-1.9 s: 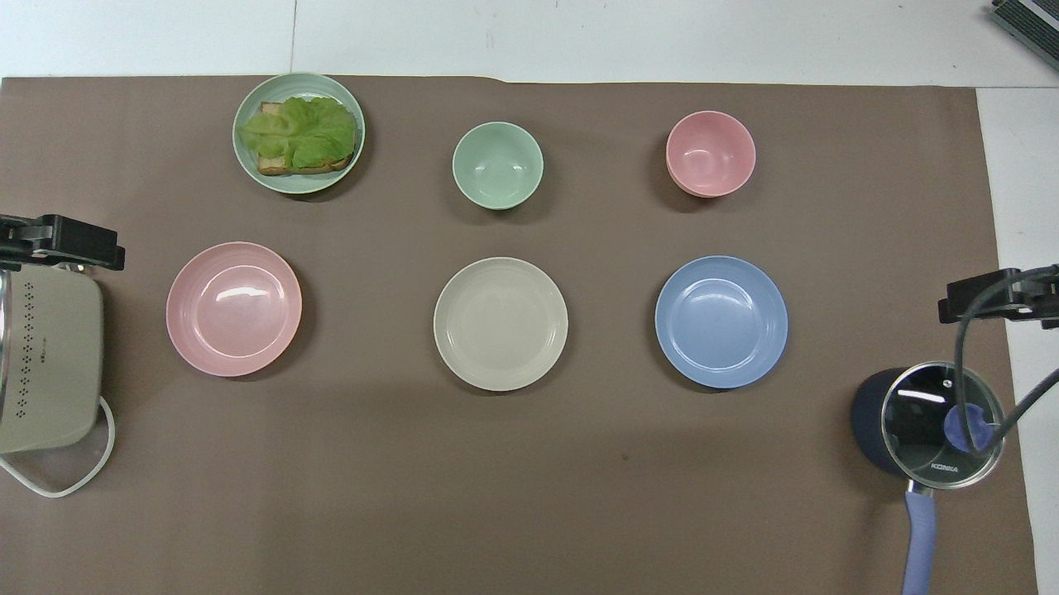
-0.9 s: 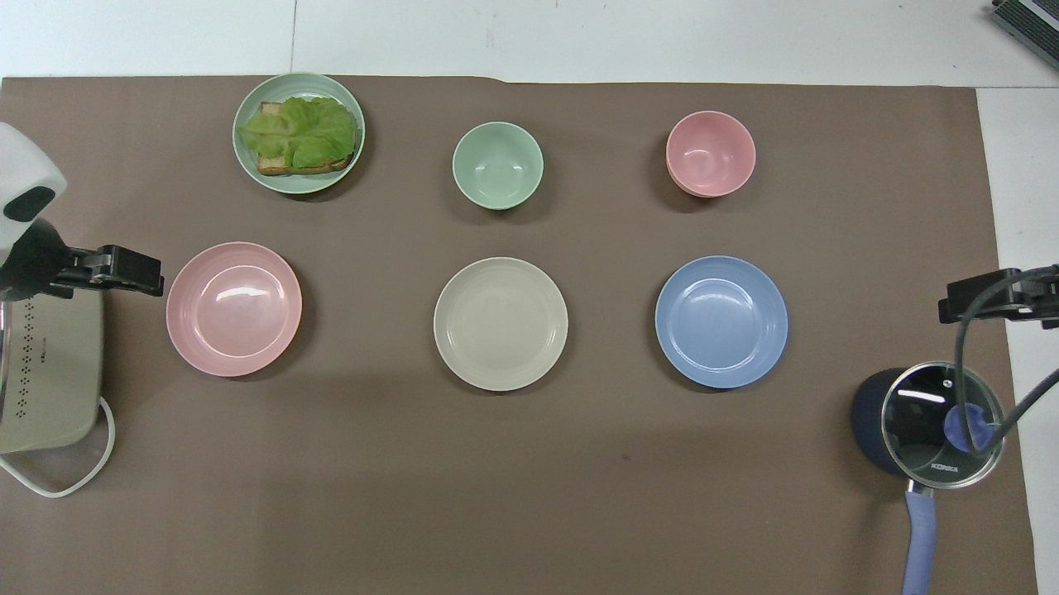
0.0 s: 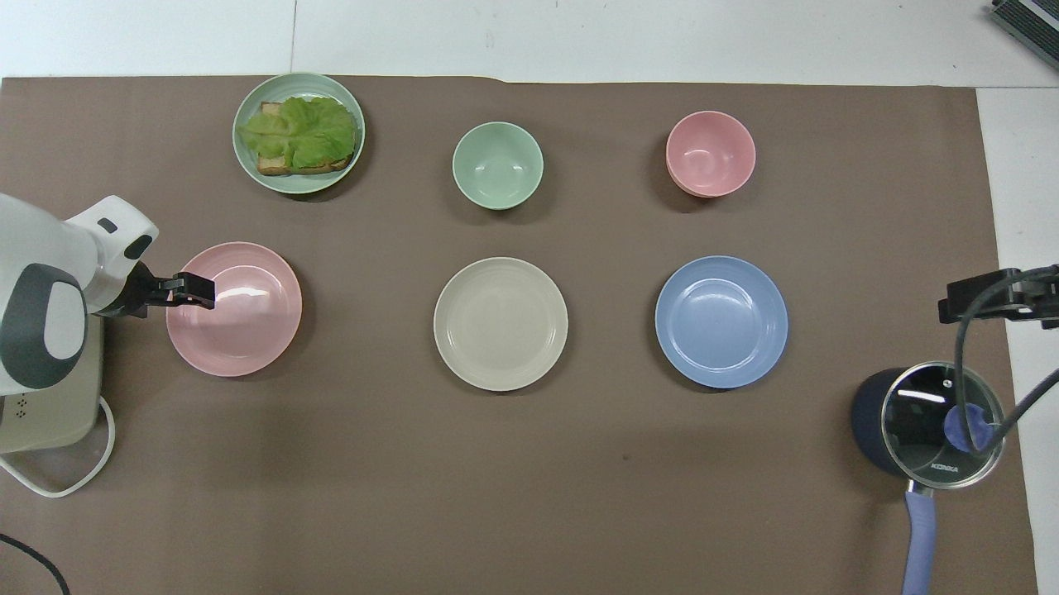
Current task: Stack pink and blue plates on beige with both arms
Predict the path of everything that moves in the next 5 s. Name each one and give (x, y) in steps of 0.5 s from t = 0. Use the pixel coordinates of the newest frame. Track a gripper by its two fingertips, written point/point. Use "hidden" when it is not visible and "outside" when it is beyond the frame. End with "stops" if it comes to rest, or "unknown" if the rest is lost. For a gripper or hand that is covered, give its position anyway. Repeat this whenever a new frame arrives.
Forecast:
pink plate: (233, 309) (233, 309) (241, 308) (243, 306) (304, 288) (425, 294) (482, 312) (500, 320) stops
robot's left gripper: (206, 301)/(143, 309) (199, 310)/(141, 324) (185, 319)/(171, 323) (169, 320)/(166, 321) (223, 304)/(220, 305) (358, 311)/(355, 312) (412, 325)/(409, 326) (442, 336)/(439, 337) (452, 325)/(418, 334) (358, 262)/(297, 286) (150, 245)/(72, 258)
robot's right gripper: (1044, 317)/(948, 312) (1044, 317)/(948, 312) (1044, 317)/(948, 312) (1044, 317)/(948, 312) (1044, 317)/(948, 312) (1044, 317)/(948, 312) (1043, 301)/(947, 296) (1010, 300)/(920, 296) (941, 306)/(863, 307) (870, 308)/(806, 311) (838, 320)/(782, 327)

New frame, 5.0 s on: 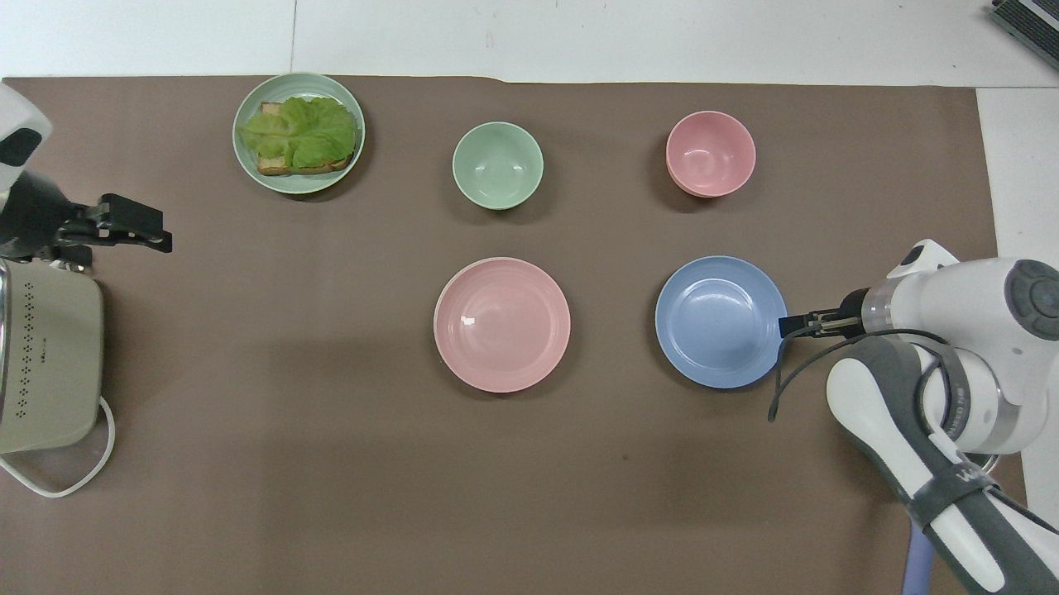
blue plate: (721, 322) (721, 322) (728, 325) (725, 317) (731, 311) (668, 307) (563, 320) (511, 331) stops
robot's left gripper: (159, 243)/(82, 257) (115, 251)/(27, 253) (98, 252)/(7, 256) stops
robot's right gripper: (839, 320)/(782, 326) (820, 325)/(767, 330) (791, 327)/(771, 330) (788, 309)/(784, 309) (804, 295)/(801, 295) (754, 304)/(750, 305) (627, 319)/(623, 319) (580, 327)/(576, 327) (568, 335)/(565, 335) stops

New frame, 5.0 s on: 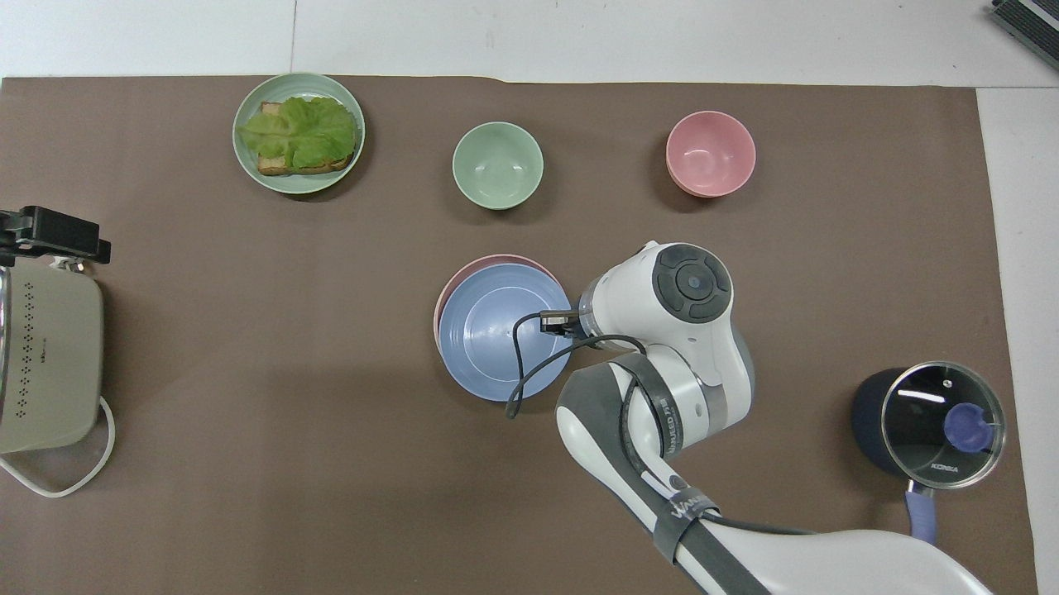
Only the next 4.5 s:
robot's right gripper: (572, 330)/(568, 330) (588, 325)/(551, 324) (676, 280)/(613, 277) (785, 284)/(714, 276) (926, 286)/(844, 276) (1011, 291)/(914, 283) (1055, 302)/(953, 294) (1037, 310)/(939, 307) stops

